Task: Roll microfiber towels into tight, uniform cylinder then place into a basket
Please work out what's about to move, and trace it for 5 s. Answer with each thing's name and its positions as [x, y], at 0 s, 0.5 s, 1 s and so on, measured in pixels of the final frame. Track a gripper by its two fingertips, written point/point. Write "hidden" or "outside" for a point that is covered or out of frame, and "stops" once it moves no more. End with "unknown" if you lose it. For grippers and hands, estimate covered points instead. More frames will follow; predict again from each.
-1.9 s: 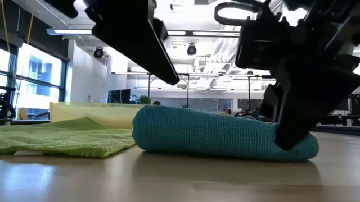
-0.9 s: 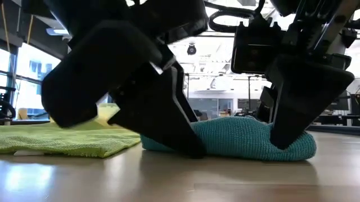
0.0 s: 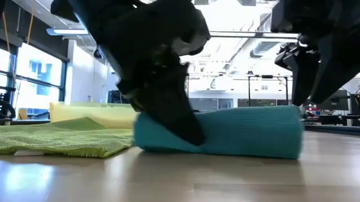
teal rolled towel: [219, 132] [174, 66] [152, 85] [130, 105] [112, 121] stops
green microfiber towel: [66, 139] [66, 139] [66, 139] [66, 139] [66, 139] [66, 139] [66, 139] [66, 139] [66, 139] [116, 144] [156, 148]
left gripper: [199, 144]/[199, 131] [167, 67]/[164, 62] [148, 84]/[148, 81] [129, 102]/[132, 100] [111, 117]/[118, 116] [108, 116]/[121, 114] [119, 103]/[125, 103] [118, 88]/[125, 84] [106, 139]/[113, 137] [204, 94]/[223, 79] [257, 66]/[285, 44]
right gripper: [316, 103]/[296, 105] [317, 108]/[304, 105] [303, 93]/[294, 90] [289, 77]/[283, 75] [277, 65]/[275, 62] [277, 65]/[275, 62] [279, 66]/[276, 63] [295, 72]/[291, 71] [299, 73]/[294, 72] [297, 72]/[293, 71] [296, 71]/[291, 70]

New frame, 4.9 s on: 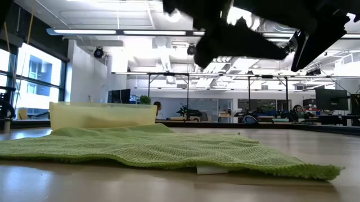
green microfiber towel: [156, 148] [156, 148] [168, 147] [218, 146] [239, 146] [239, 146] [239, 146] [239, 146] [242, 153] [240, 160] [236, 163]
left gripper: [283, 58]/[310, 32] [163, 100]/[192, 91] [111, 133]/[138, 138] [187, 134]/[206, 138] [235, 114]/[248, 118] [246, 94]/[255, 93] [254, 74]/[261, 70] [256, 60]/[264, 55] [186, 91]/[209, 79] [146, 118]/[175, 109] [119, 108]/[138, 107]
right gripper: [296, 71]/[291, 70] [296, 71]/[291, 70] [295, 71]/[290, 70] [294, 70]/[289, 69] [292, 71]/[287, 70] [289, 77]/[281, 75] [289, 88]/[277, 86] [298, 121]/[284, 118] [335, 136]/[325, 133] [325, 114]/[309, 111] [273, 105]/[251, 100]

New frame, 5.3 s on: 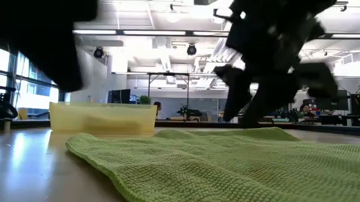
green microfiber towel: [236, 163] [247, 159] [247, 144] [247, 144] [249, 144] [249, 144] [249, 144] [248, 144] [243, 120] [235, 95] [225, 84]
left gripper: [69, 91]/[79, 88] [86, 81]/[100, 77] [163, 85]/[179, 66] [130, 131]/[151, 117] [123, 154]/[148, 139] [125, 156]/[145, 144] [127, 157]/[141, 149] [129, 158]/[136, 155] [147, 98]/[152, 96] [164, 39]/[168, 38] [174, 22]/[177, 21]
right gripper: [245, 127]/[226, 121] [223, 136]/[215, 134] [241, 106]/[237, 104] [294, 91]/[290, 88] [359, 146]/[349, 132] [359, 149]/[353, 137] [359, 151]/[357, 141] [359, 154]/[359, 148] [341, 111]/[339, 108] [315, 67]/[311, 64] [274, 44]/[271, 42]

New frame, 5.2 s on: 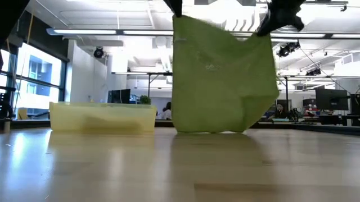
green microfiber towel: [222, 81] [242, 56] [226, 71] [219, 92] [233, 103] [249, 114] [248, 119] [245, 124] [243, 128] [243, 130] [243, 134]
left gripper: [177, 17]/[180, 16] [178, 10]/[181, 9] [173, 18]/[176, 17] [171, 34]/[173, 33] [169, 52]/[172, 51] [167, 71]/[171, 69] [169, 83]/[173, 81] [172, 94]/[175, 93] [174, 104]/[177, 103] [173, 107]/[176, 107] [170, 118]/[173, 117]
right gripper: [260, 36]/[257, 34] [264, 16]/[261, 14] [253, 20]/[250, 18] [283, 65]/[279, 64] [313, 86]/[308, 83] [343, 105]/[337, 101] [322, 107]/[317, 104] [297, 108]/[293, 106] [276, 109]/[272, 108] [278, 113]/[274, 111] [287, 119]/[280, 116]

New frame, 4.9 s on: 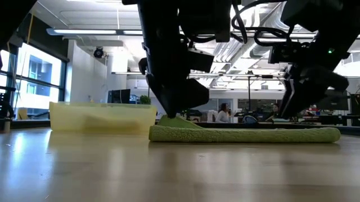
green microfiber towel: [243, 134] [243, 134] [244, 136] [247, 140] [249, 144] [259, 146] [273, 147] [284, 147] [284, 147] [285, 147] [289, 147]
left gripper: [170, 118]/[173, 117] [165, 120]/[168, 119] [174, 117]/[179, 115] [206, 107]/[216, 104] [239, 97]/[252, 93] [251, 100]/[266, 96] [250, 112]/[265, 108] [245, 114]/[260, 111] [220, 95]/[235, 92] [191, 148]/[214, 134] [212, 163]/[233, 145]
right gripper: [286, 119]/[279, 116] [293, 116]/[287, 114] [295, 114]/[290, 112] [289, 114]/[285, 111] [283, 113]/[279, 110] [280, 114]/[276, 111] [279, 117]/[275, 114] [295, 120]/[290, 117] [359, 127]/[355, 122] [359, 134]/[356, 125] [359, 144]/[348, 127]

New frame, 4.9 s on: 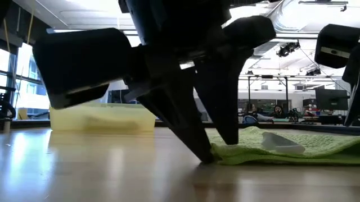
green microfiber towel: [288, 147] [293, 147] [292, 148] [284, 143] [281, 134] [279, 129] [278, 129] [278, 132] [278, 135] [290, 130] [295, 131]
left gripper: [209, 163]/[232, 144] [225, 164]/[238, 149] [233, 165]/[239, 158] [237, 148]/[244, 145] [237, 138]/[245, 135] [236, 111]/[244, 108] [235, 106]/[243, 104] [234, 116]/[241, 113] [233, 126]/[239, 123] [276, 114]/[285, 110] [289, 110]/[299, 106]
right gripper: [359, 143]/[346, 125] [359, 149]/[356, 134] [359, 154]/[359, 146] [359, 141]/[359, 137] [359, 109]/[359, 105] [359, 106]/[359, 102] [357, 108]/[355, 104] [351, 114]/[347, 110] [346, 121]/[339, 115] [357, 116]/[355, 111] [359, 114]/[359, 110]

